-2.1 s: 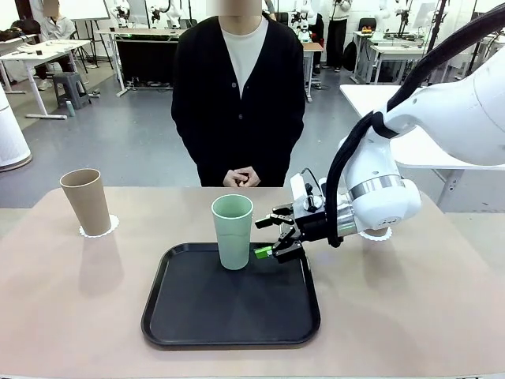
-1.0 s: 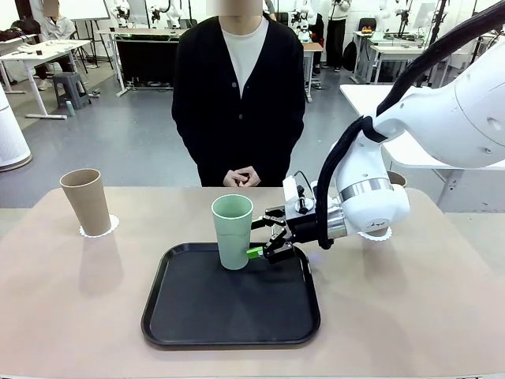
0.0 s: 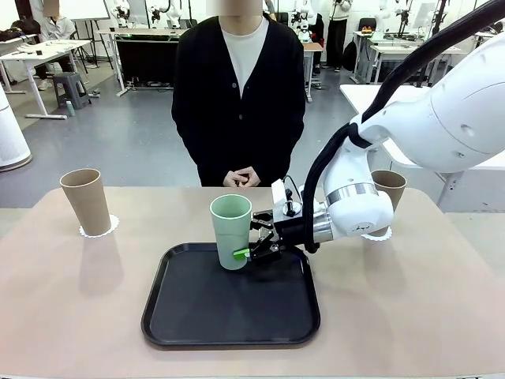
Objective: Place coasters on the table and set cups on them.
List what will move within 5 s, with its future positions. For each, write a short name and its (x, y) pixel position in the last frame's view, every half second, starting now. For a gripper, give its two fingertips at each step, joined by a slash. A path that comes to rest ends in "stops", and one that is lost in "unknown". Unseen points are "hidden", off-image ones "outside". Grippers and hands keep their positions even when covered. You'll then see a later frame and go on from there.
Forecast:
light green cup: (231, 231) (231, 231) (230, 227) (227, 222) (193, 182) (190, 182) (203, 175) (226, 146) (232, 142) (234, 144) (240, 155)
robot's right gripper: (237, 231)/(235, 256) (231, 233)/(229, 257) (226, 233)/(223, 253) (224, 227)/(222, 247) (196, 192)/(192, 213) (190, 190)/(188, 210) (201, 190)/(202, 209) (220, 156)/(226, 169) (228, 152)/(232, 164) (229, 153)/(233, 166) (233, 162)/(239, 176)

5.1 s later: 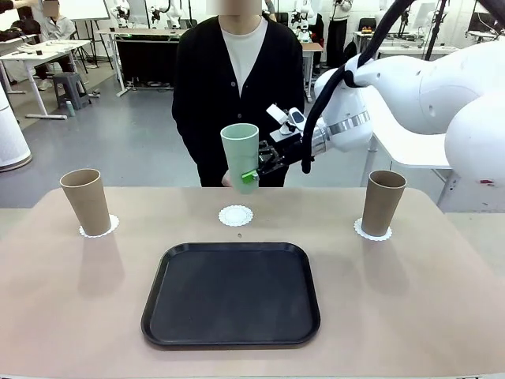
light green cup: (241, 157) (242, 170) (240, 176) (240, 177) (238, 182) (237, 187) (236, 188) (235, 189) stops
robot's right gripper: (235, 166)/(242, 179) (232, 177)/(243, 190) (230, 182)/(240, 195) (230, 185)/(240, 198) (229, 193)/(239, 206) (229, 194)/(238, 206) (227, 192)/(235, 205) (226, 194)/(234, 206) (227, 198)/(235, 209) (228, 198)/(239, 212) (229, 198)/(240, 213)

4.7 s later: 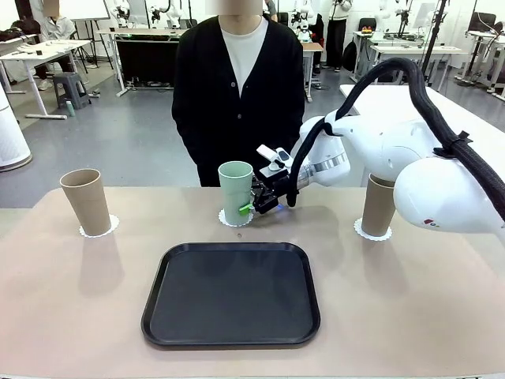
robot's right gripper: (228, 198)/(239, 212) (229, 196)/(241, 211) (231, 194)/(242, 209) (238, 191)/(249, 205) (257, 167)/(265, 182) (276, 137)/(267, 154) (300, 140)/(273, 152) (298, 139)/(270, 149) (298, 139)/(270, 150) (311, 140)/(282, 151) (405, 161)/(368, 161)

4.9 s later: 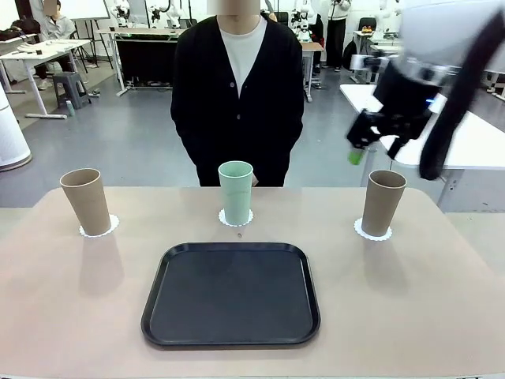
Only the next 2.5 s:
robot's right gripper: (389, 157)/(352, 161) (437, 154)/(413, 132) (458, 170)/(459, 137) (474, 199)/(480, 166) stops

